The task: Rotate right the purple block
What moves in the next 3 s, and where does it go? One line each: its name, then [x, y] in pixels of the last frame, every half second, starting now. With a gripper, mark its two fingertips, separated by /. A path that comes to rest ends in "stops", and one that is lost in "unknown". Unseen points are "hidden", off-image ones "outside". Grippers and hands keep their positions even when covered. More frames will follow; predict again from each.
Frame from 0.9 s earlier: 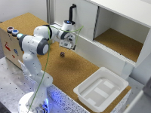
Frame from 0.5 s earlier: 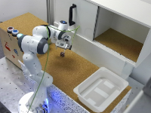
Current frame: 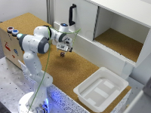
gripper: [66, 51]/[59, 48] [67, 52]/[59, 50] [66, 53]/[58, 51] [64, 52]/[61, 52] [65, 51]/[62, 50] [65, 52]/[64, 50] [63, 54]/[64, 52]

